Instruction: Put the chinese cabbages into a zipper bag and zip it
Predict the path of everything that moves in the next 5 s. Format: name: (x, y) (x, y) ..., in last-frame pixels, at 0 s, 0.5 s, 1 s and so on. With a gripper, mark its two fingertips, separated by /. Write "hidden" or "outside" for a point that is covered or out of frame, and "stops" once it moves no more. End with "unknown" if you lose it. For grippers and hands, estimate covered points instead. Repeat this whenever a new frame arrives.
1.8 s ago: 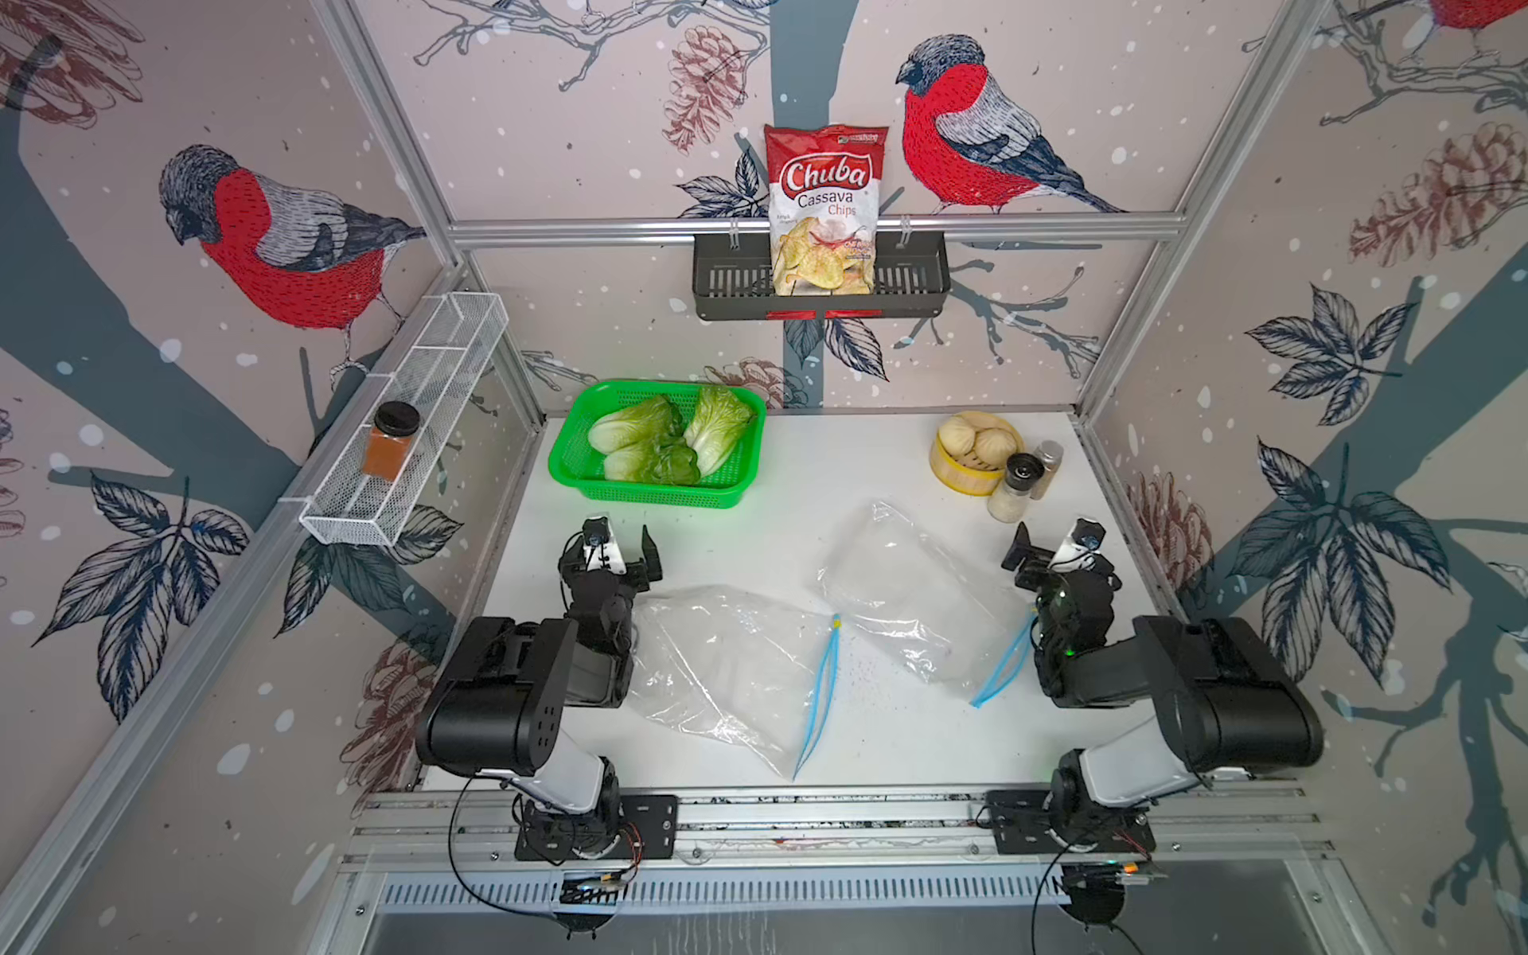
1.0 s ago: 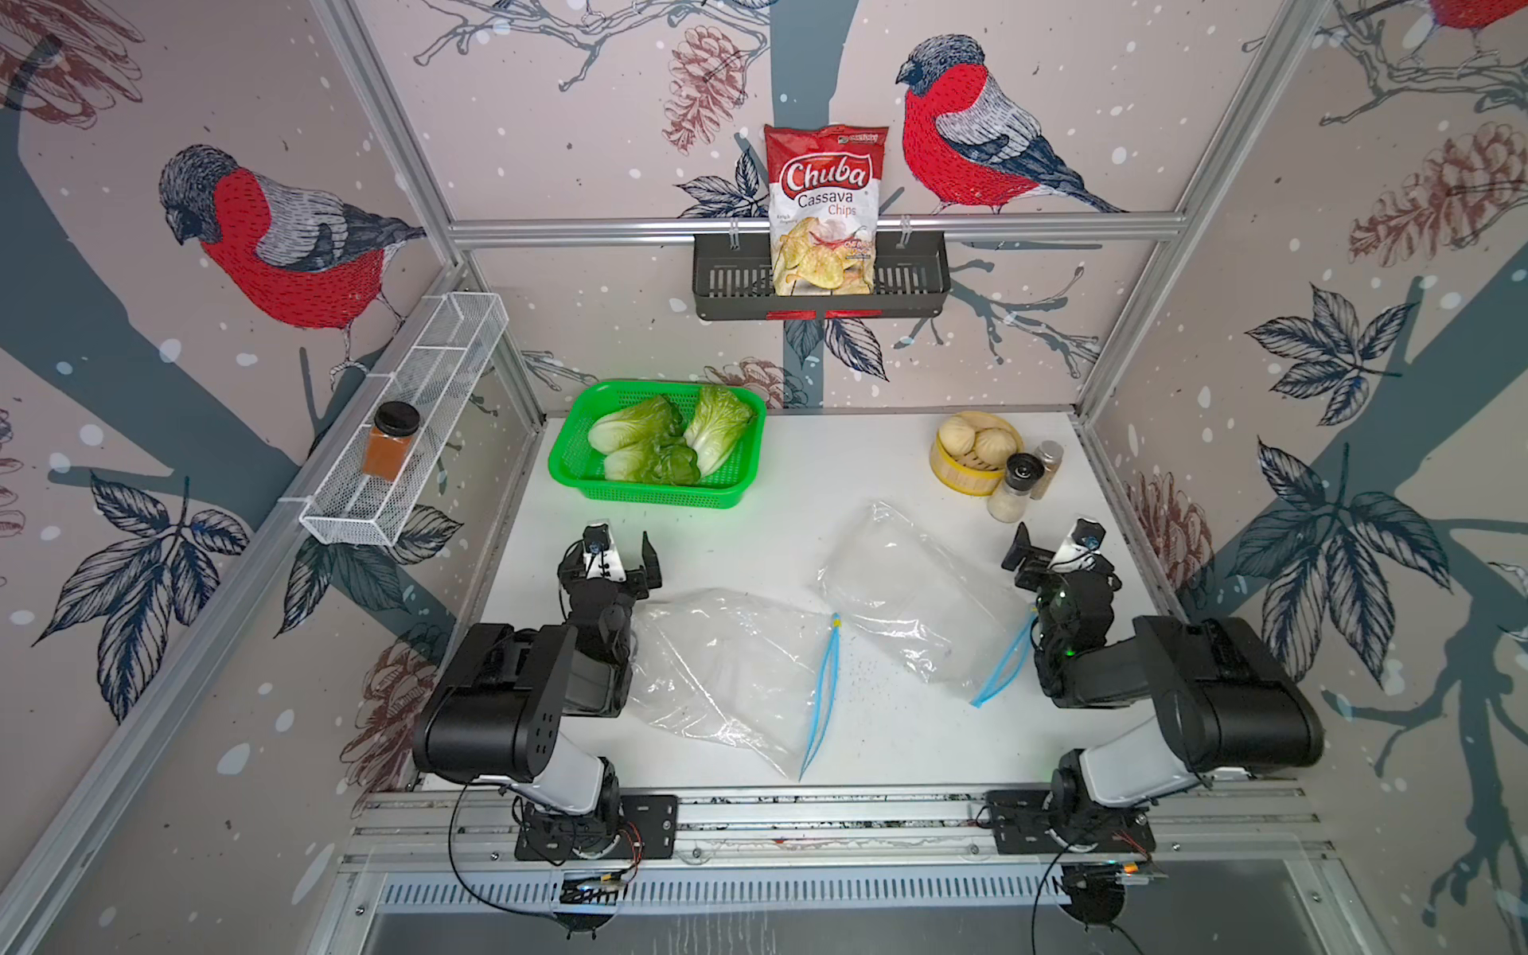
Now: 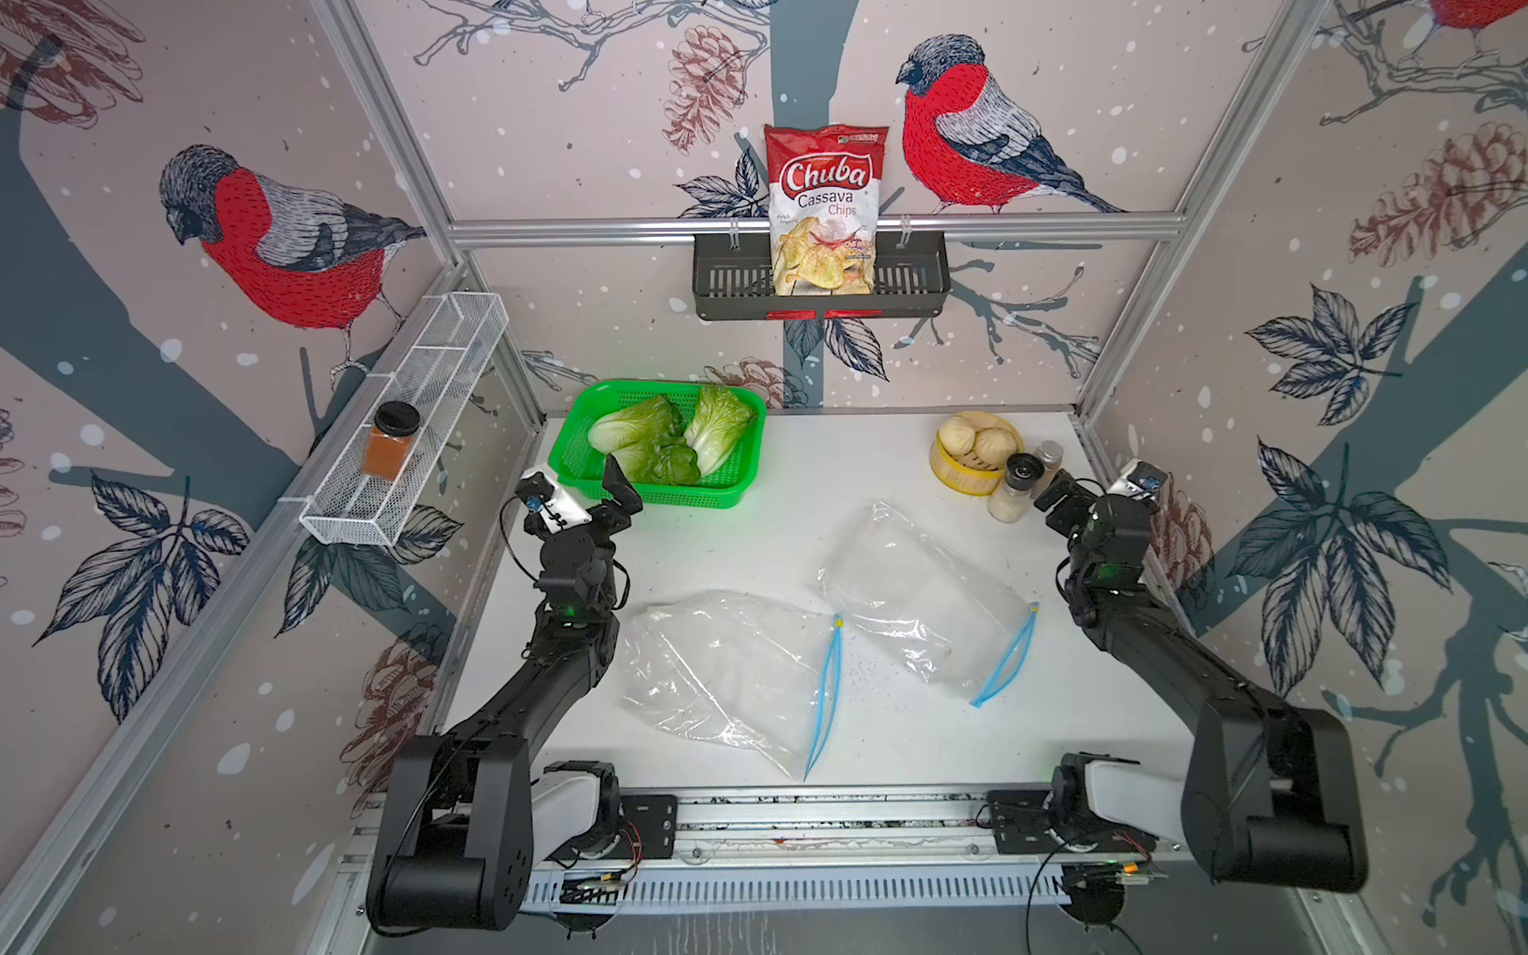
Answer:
green plastic basket: (657, 442) (657, 442) (657, 442) (662, 443) (703, 451) (734, 457) stops
chinese cabbage: (652, 463) (652, 463) (652, 463) (658, 465) (697, 474) (727, 481) stops
chinese cabbage: (716, 427) (716, 427) (716, 427) (721, 426) (759, 432) (792, 440) stops
chinese cabbage: (635, 425) (635, 425) (635, 425) (641, 426) (678, 435) (705, 441) stops
robot's left gripper: (553, 483)/(610, 458) (637, 450)/(691, 431) (727, 437)/(777, 428) (749, 461)/(796, 454) (797, 469)/(845, 466) (820, 468)/(872, 463) (781, 536)/(842, 535) (801, 654)/(848, 660) (816, 667)/(851, 674) (814, 664)/(838, 668) (807, 668)/(817, 670)
robot's right gripper: (1061, 474)/(1114, 506) (986, 475)/(1041, 499) (924, 471)/(975, 491) (920, 472)/(971, 492) (946, 476)/(995, 500) (950, 478)/(998, 502) (933, 501)/(980, 522) (924, 520)/(971, 541) stops

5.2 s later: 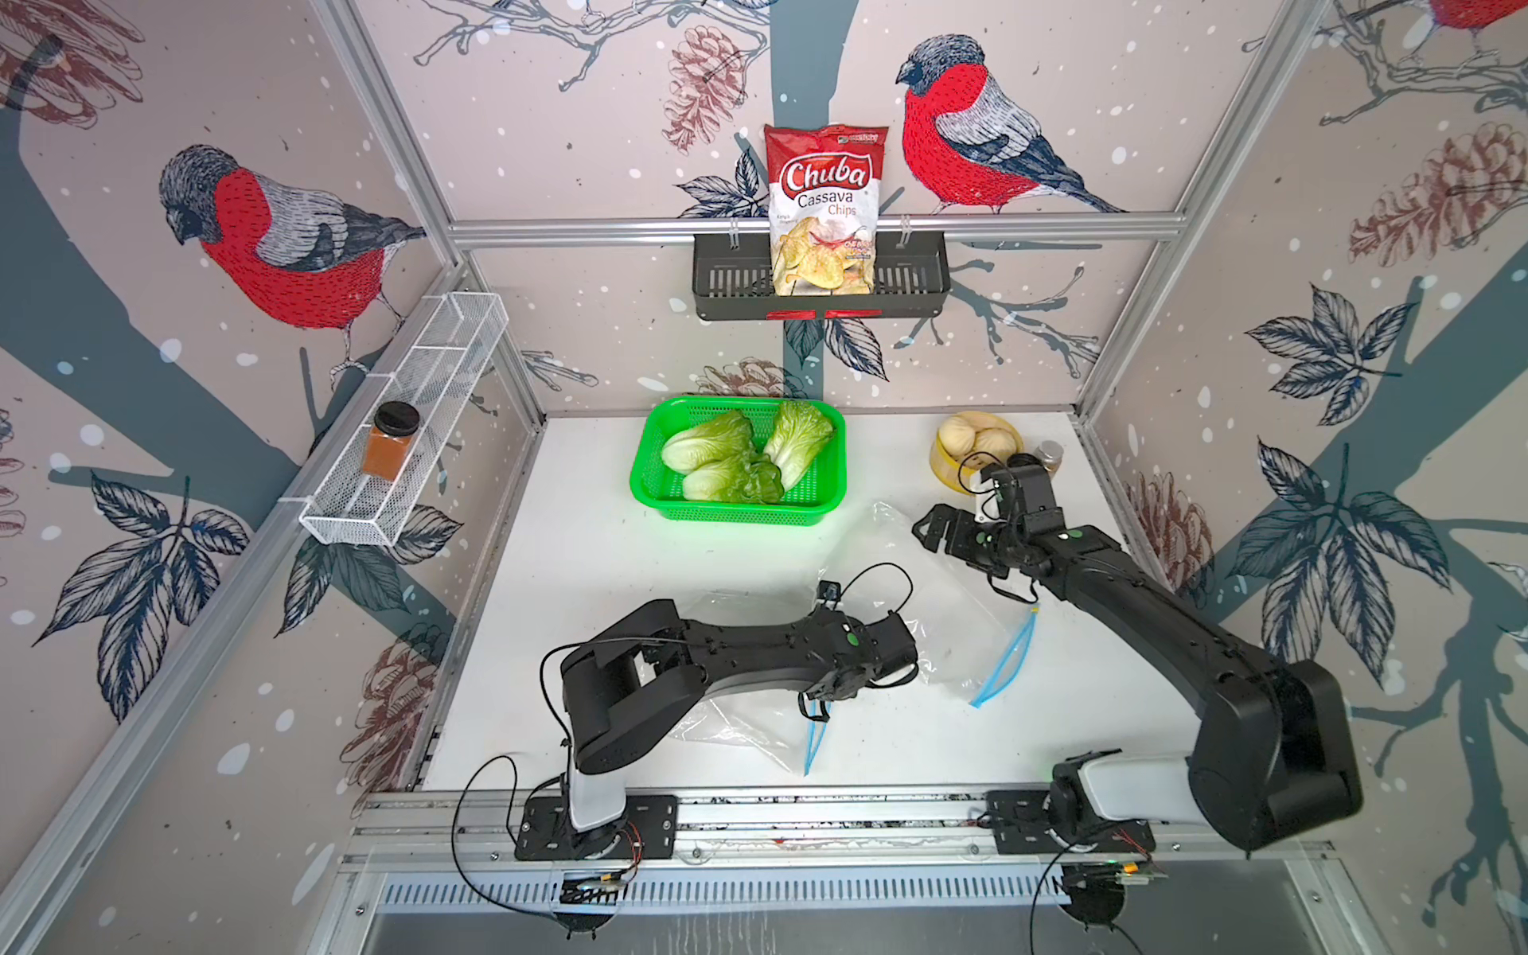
clear bag with blue zipper: (728, 678) (722, 658) (719, 638) (722, 630) (726, 628) (726, 628) (715, 617) (693, 597) (681, 590) (673, 584) (664, 580)
robot's left gripper: (809, 663)/(812, 664) (795, 615)/(797, 615) (786, 578)/(788, 579) (780, 567)/(782, 567) (780, 568)/(782, 568) (785, 591)/(800, 587) (762, 564)/(763, 563) (720, 545)/(722, 544) (712, 548)/(713, 548) (711, 547)/(712, 547) (698, 547)/(699, 547)
robot's right gripper: (915, 530)/(961, 549) (875, 550)/(920, 566) (807, 575)/(838, 584) (810, 579)/(826, 583) (813, 572)/(814, 572) (807, 570)/(808, 570) (805, 576)/(816, 578) (797, 566)/(815, 568) (792, 522)/(817, 526) (778, 480)/(807, 492) (743, 473)/(771, 484)

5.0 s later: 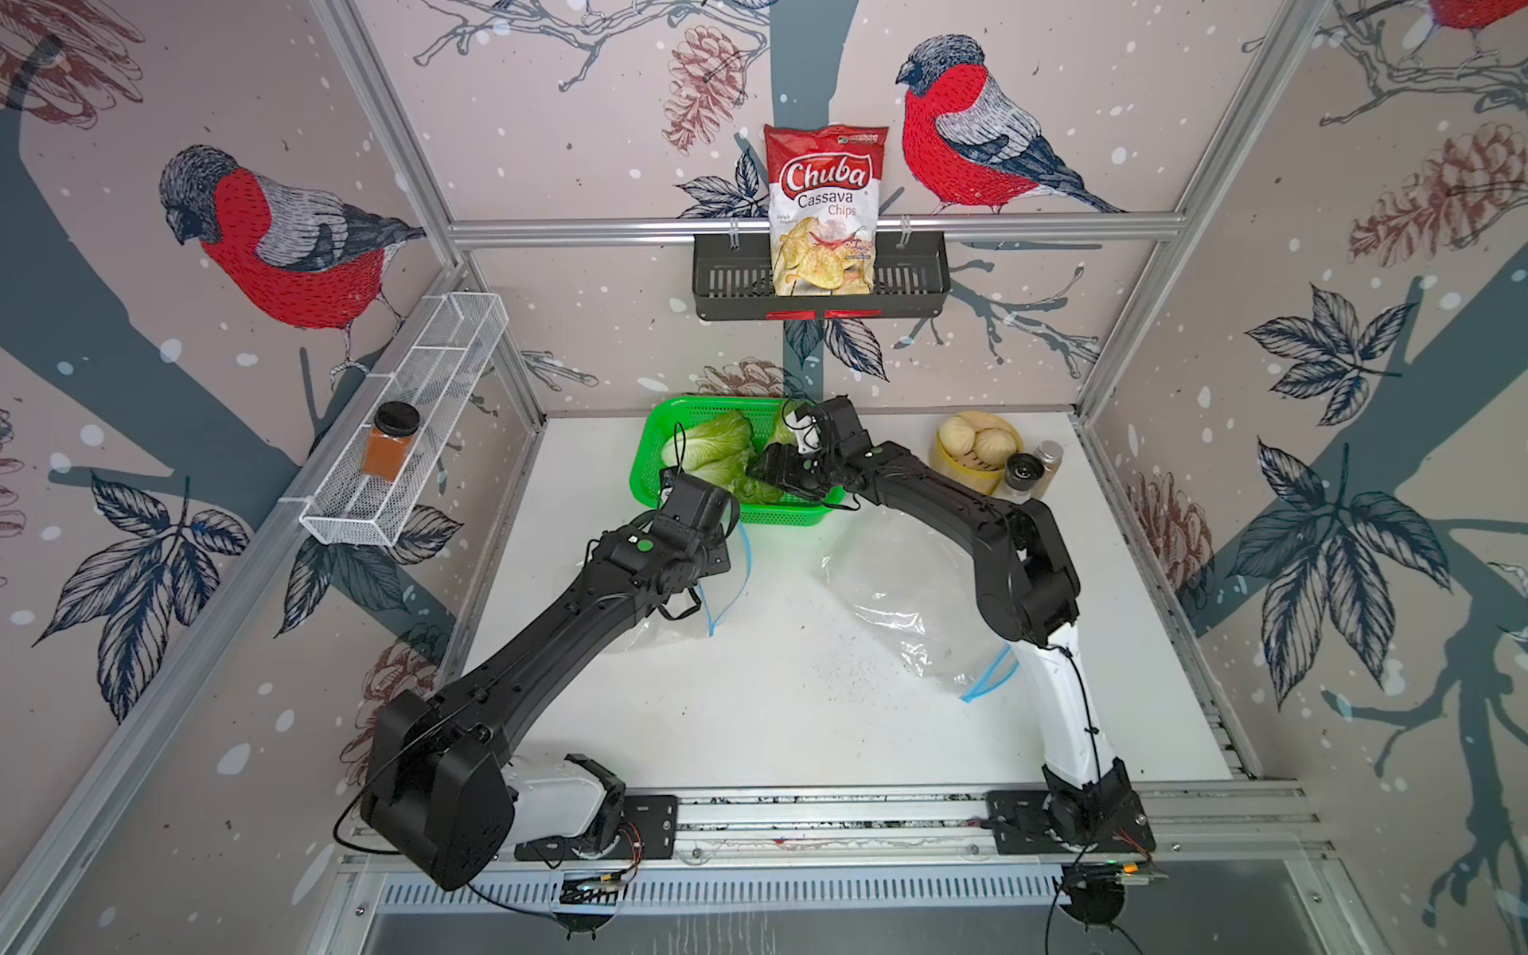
chinese cabbage: (731, 482) (731, 482) (731, 482) (731, 480) (733, 449) (789, 429) (817, 440) (809, 493) (813, 511) (801, 519) (785, 526)
clear bag with blue zipper: (664, 580) (664, 578) (664, 578) (664, 578) (664, 578) (666, 578) (677, 573) (684, 571) (687, 559) (690, 552) (694, 547)
robot's left gripper: (698, 548)/(699, 547) (696, 540)/(697, 540) (694, 538)/(695, 538) (695, 535)/(696, 535) (694, 534)/(695, 534) (696, 537)/(696, 537) (714, 530)/(715, 530) (730, 517)/(732, 517) (731, 505)/(732, 505) (743, 499)/(744, 499) (757, 500)/(758, 500)
robot's right gripper: (745, 473)/(773, 484) (733, 478)/(759, 487) (728, 476)/(751, 483) (736, 474)/(741, 476) (747, 437)/(748, 438) (799, 417)/(800, 417) (845, 435)/(847, 435) (829, 491)/(831, 491) (830, 507)/(832, 507) (810, 519)/(813, 518) (798, 529)/(799, 528)

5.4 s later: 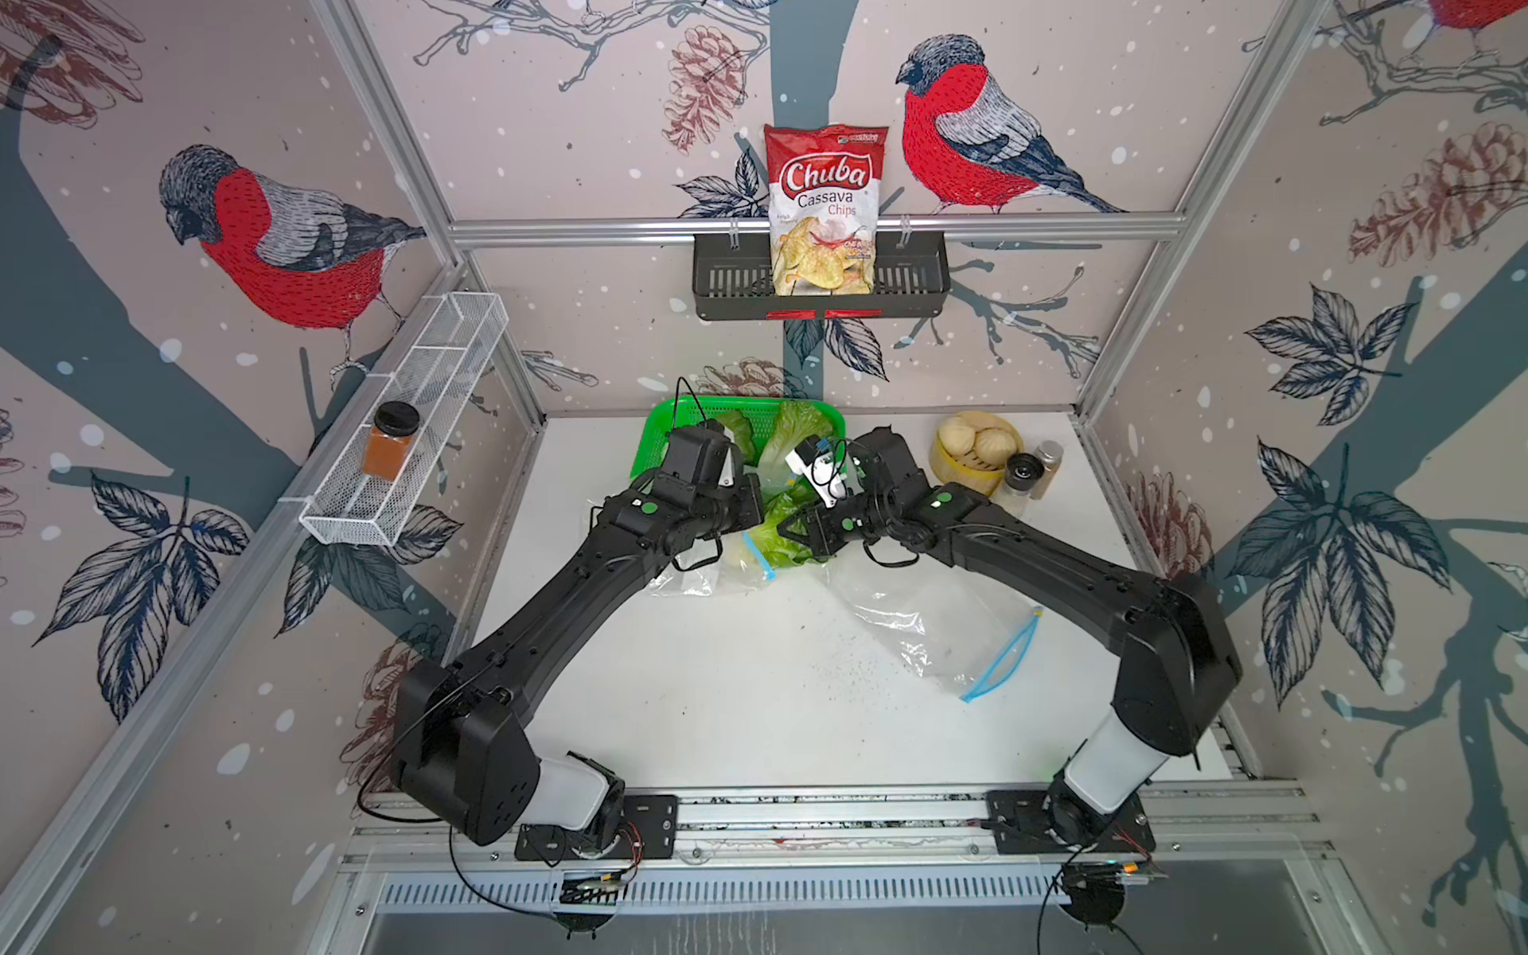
chinese cabbage: (771, 532) (763, 534) (766, 543) (773, 536) (773, 531) (771, 523) (773, 521) (772, 507) (752, 523) (709, 554) (680, 559)
clear bag with blue zipper: (697, 542) (699, 556) (691, 555) (698, 562) (702, 561) (705, 559) (709, 557) (725, 550) (741, 532) (717, 526) (692, 532)
robot's left gripper: (760, 501)/(761, 501) (759, 500)/(759, 500) (753, 499)/(754, 499) (749, 497)/(749, 496) (750, 491)/(751, 490) (753, 487)/(754, 486) (755, 483)/(756, 483) (744, 482)/(745, 482) (714, 471)/(715, 470) (677, 457)/(678, 457) (642, 453)/(643, 453)
robot's right gripper: (778, 530)/(780, 529) (764, 530)/(773, 524) (815, 497)/(833, 493) (844, 535)/(863, 547) (820, 543)/(832, 558) (807, 530)/(816, 545) (797, 531)/(802, 538) (805, 501)/(806, 501) (795, 477)/(796, 478) (761, 475)/(761, 476) (717, 481)/(718, 481)

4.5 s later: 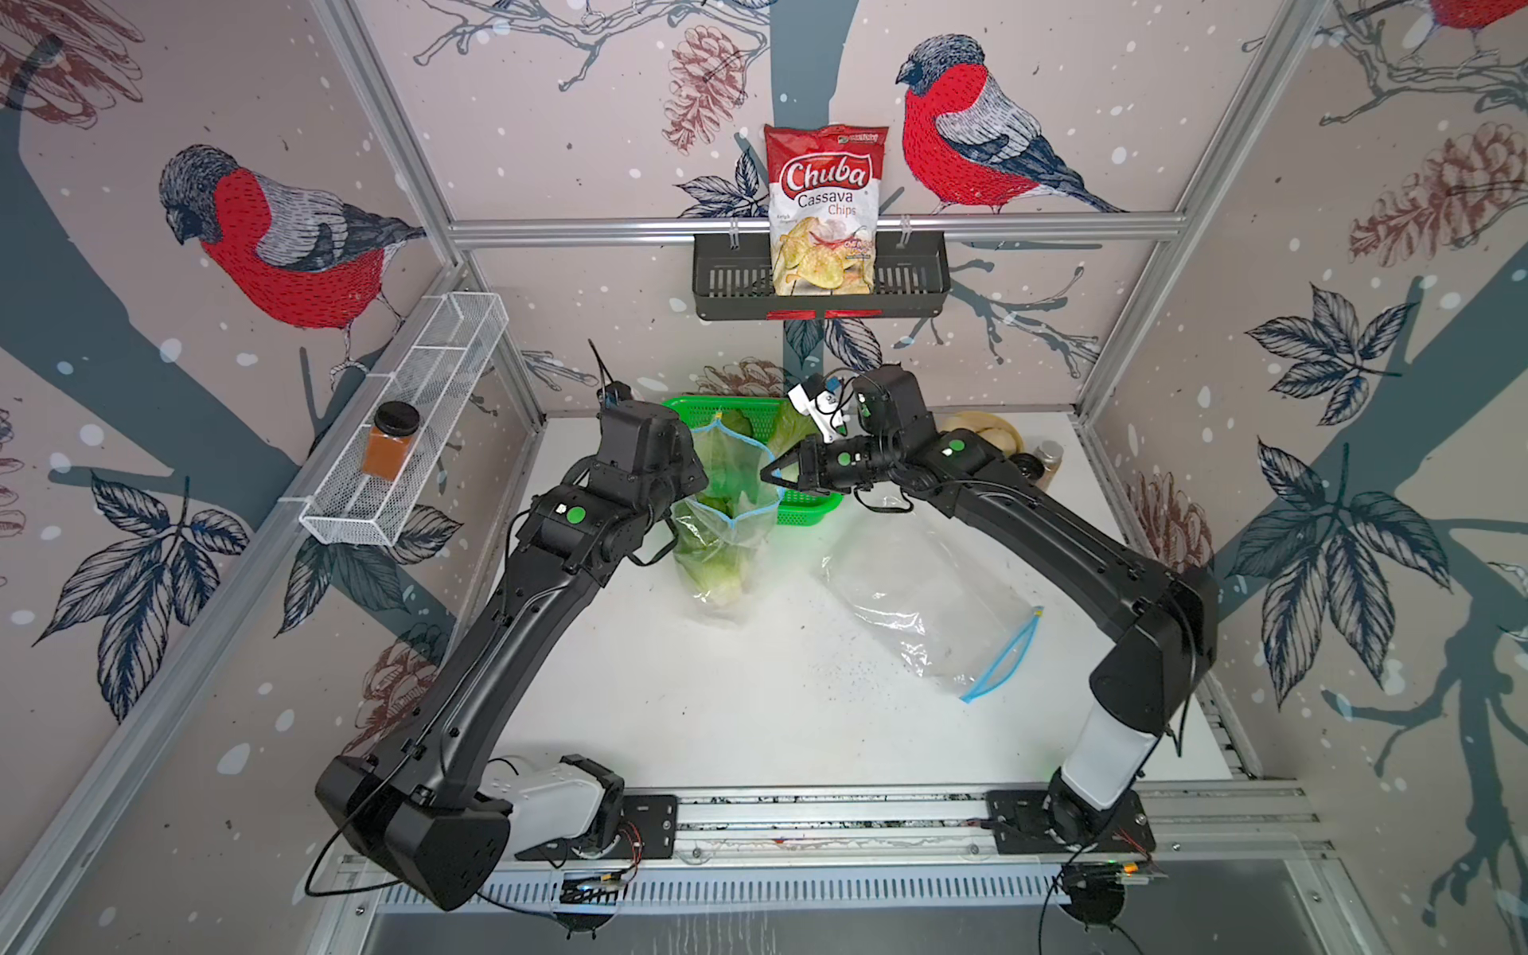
green plastic basket: (738, 458) (738, 458) (738, 458) (739, 458) (747, 459) (768, 463) stops
chinese cabbage: (711, 554) (682, 558) (669, 562) (677, 564) (682, 566) stops
chinese cabbage: (793, 446) (793, 446) (793, 446) (793, 446) (800, 447) (820, 449) (825, 450) (826, 457) (818, 472) stops
chinese cabbage: (709, 442) (709, 442) (709, 442) (710, 442) (716, 442) (736, 444) stops
clear bag with blue zipper: (719, 525) (693, 531) (682, 536) (689, 538) (694, 540) (703, 542) stops
robot's left gripper: (678, 456)/(679, 456) (643, 453)/(645, 453) (679, 486)/(680, 486) (687, 481)/(688, 481) (696, 488)/(697, 488) (707, 494)/(708, 493) (716, 494)/(717, 493) (725, 498)/(726, 498) stops
robot's right gripper: (761, 476)/(761, 476) (717, 481)/(719, 481) (773, 472)/(788, 476) (811, 461)/(837, 470) (828, 475)/(860, 482) (867, 492)/(900, 497) (861, 439)/(894, 446) (837, 417)/(866, 423) (815, 442)/(839, 444) (828, 455)/(856, 459) (810, 474)/(838, 478)

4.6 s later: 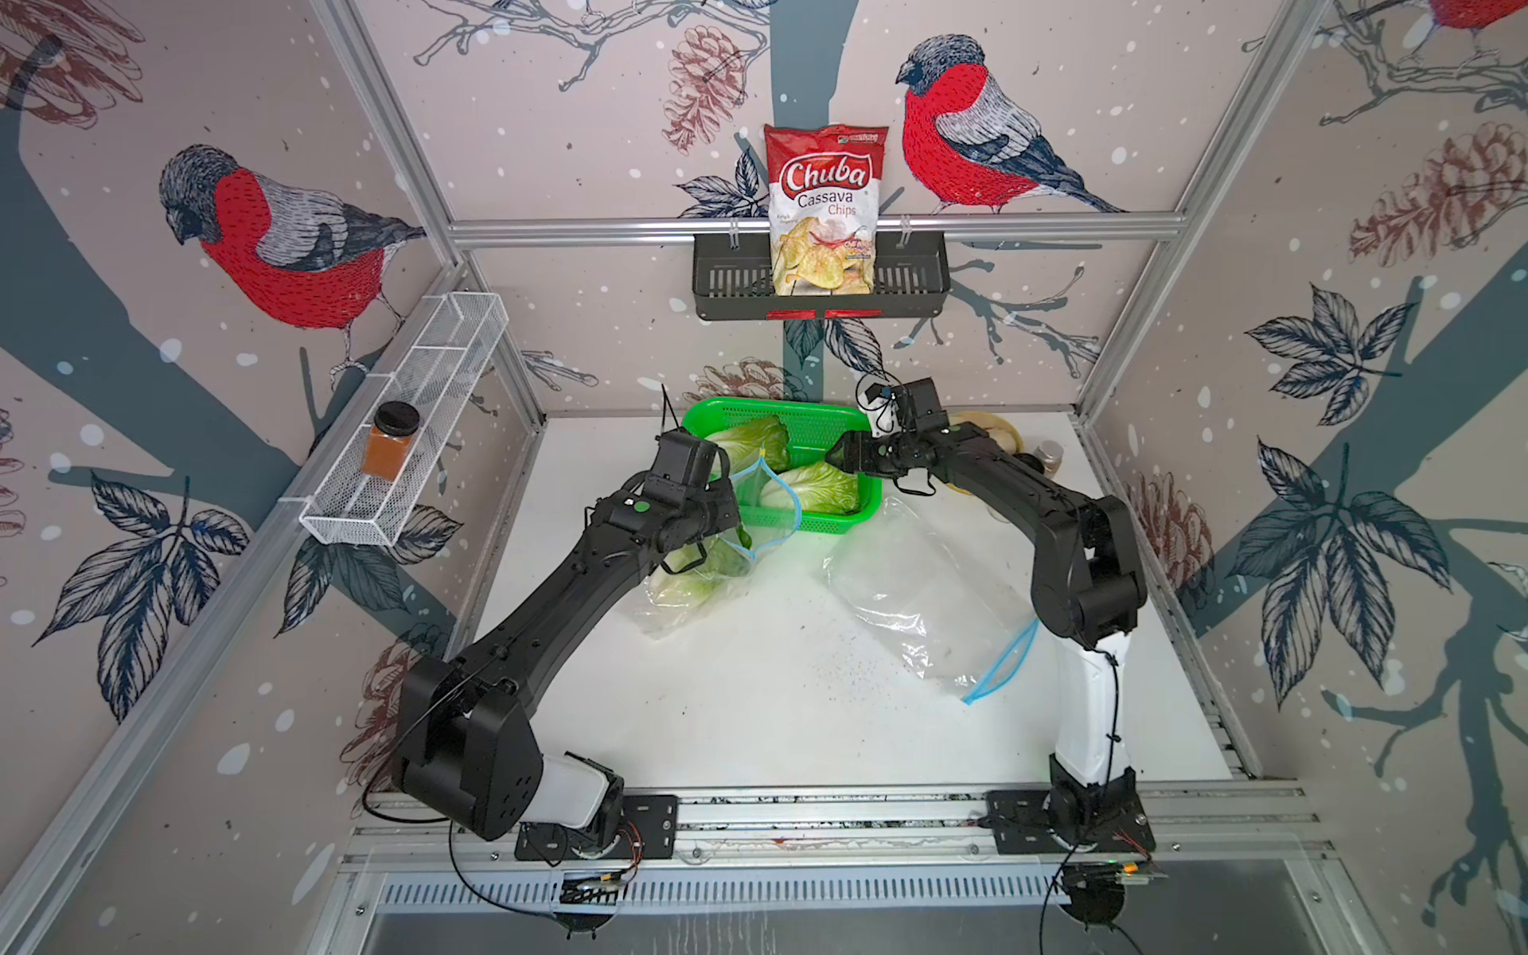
chinese cabbage: (809, 489) (814, 474) (819, 458) (824, 442) (817, 465) (810, 488) (801, 506) (786, 506) (770, 506) (754, 509) (742, 518)
robot's right gripper: (825, 458)/(853, 463) (807, 478)/(834, 482) (800, 473)/(806, 475) (826, 431)/(829, 431) (880, 446)/(882, 447) (851, 472)/(853, 471) (817, 507)/(820, 506) (783, 496)/(786, 495) (768, 502)/(770, 501) (755, 498)/(757, 497) (735, 506)/(746, 502)

